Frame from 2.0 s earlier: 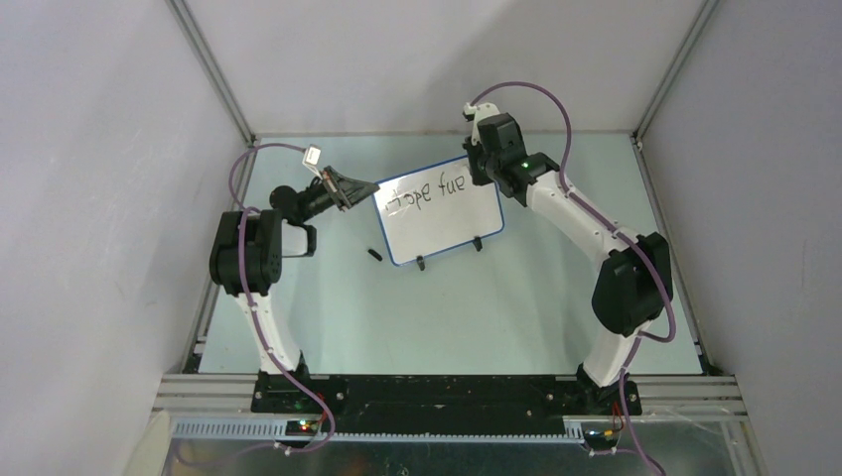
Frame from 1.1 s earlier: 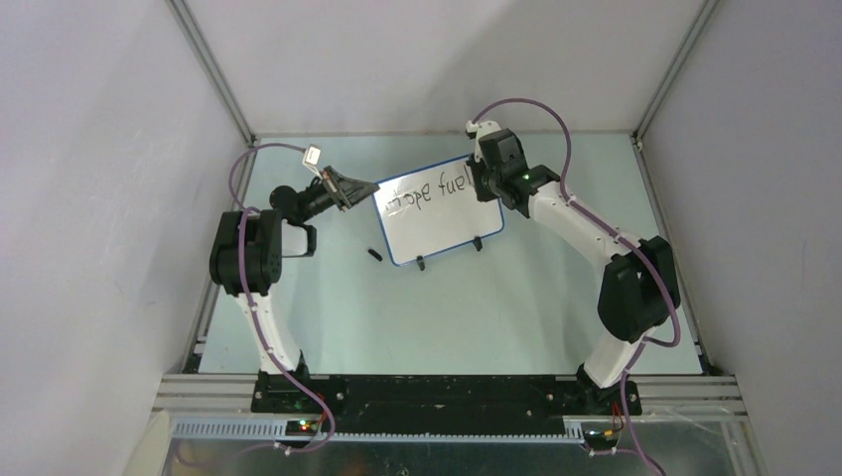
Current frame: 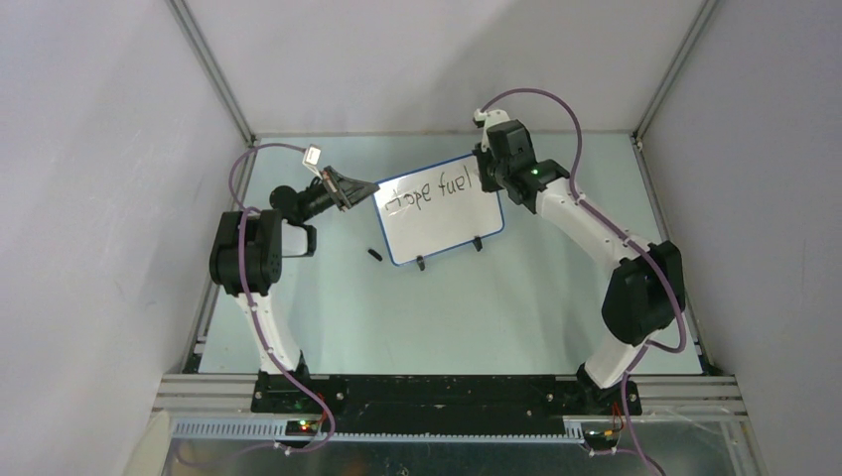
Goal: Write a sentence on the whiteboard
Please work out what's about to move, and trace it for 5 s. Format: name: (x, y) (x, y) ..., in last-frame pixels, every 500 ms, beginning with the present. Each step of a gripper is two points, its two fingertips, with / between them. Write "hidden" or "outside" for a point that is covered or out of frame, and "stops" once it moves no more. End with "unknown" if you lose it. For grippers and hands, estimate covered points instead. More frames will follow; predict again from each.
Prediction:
black marker: (478, 155) (478, 154) (478, 153) (477, 153) (475, 156) (476, 157) (477, 160) (474, 164) (470, 168) (433, 196) (406, 216)
robot's right gripper: (484, 176)/(487, 176) (484, 177)/(486, 176) (485, 175)/(487, 175) (483, 175)/(485, 174) (480, 177)/(482, 176) (482, 181)/(485, 181) (487, 185)/(489, 185) (481, 189)/(483, 188) (482, 185)/(484, 185) (437, 204)/(439, 203) (406, 218)/(408, 217)

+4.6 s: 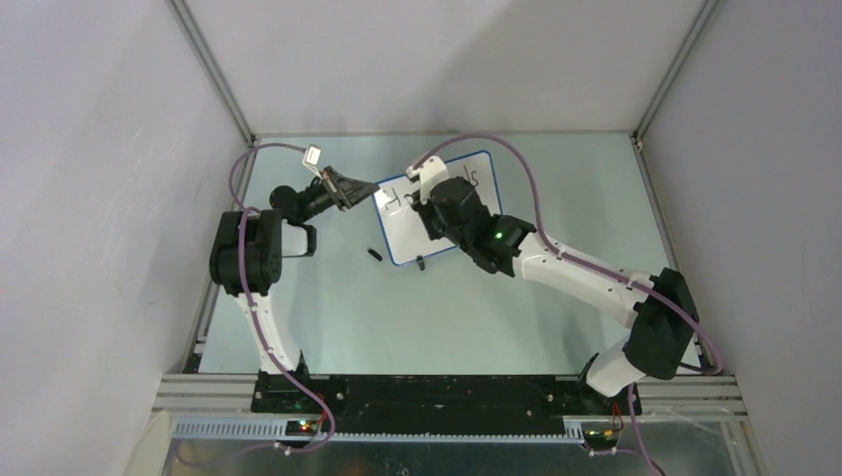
black marker: (418, 208) (401, 220) (393, 229) (393, 231) (388, 224) (388, 224) (389, 226) (390, 230) (391, 235) stops
robot's right gripper: (423, 210)/(426, 209) (401, 222)/(403, 220) (401, 234)/(403, 232) (404, 238)/(405, 237) (398, 230)/(400, 228) (401, 230)/(403, 229) (404, 234)/(405, 232) (404, 236)/(406, 234) (407, 247)/(409, 246) stops

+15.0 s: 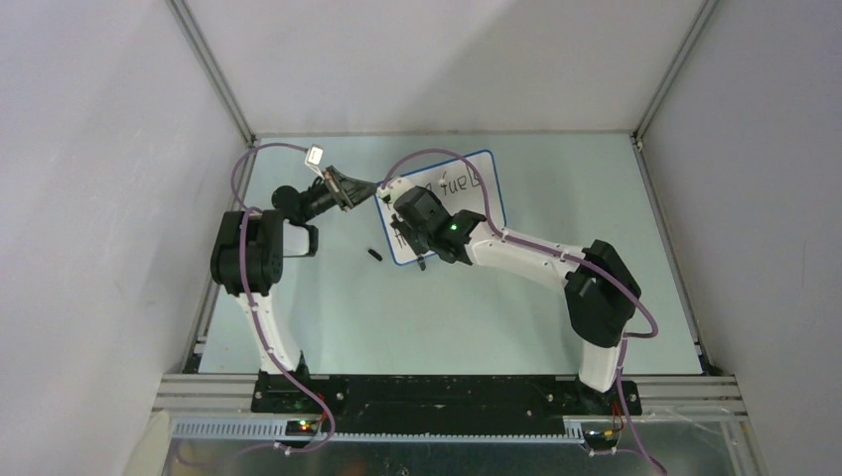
black marker: (397, 225) (397, 230) (400, 229) (405, 224) (410, 220) (419, 217) (417, 227) stops
robot's right gripper: (415, 236)/(417, 235) (417, 242)/(419, 240) (419, 241)/(421, 240) (424, 241)/(426, 239) (425, 232)/(427, 231) (436, 227)/(438, 225) (430, 236)/(432, 235) stops

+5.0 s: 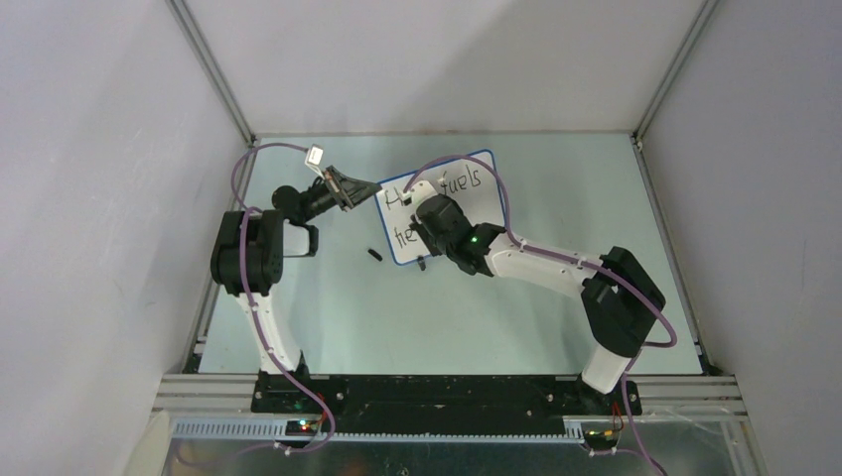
black marker: (414, 227) (412, 232) (411, 233) (413, 230) (414, 227) (414, 226) (415, 224) (417, 228) (423, 223) (428, 214) (426, 215)

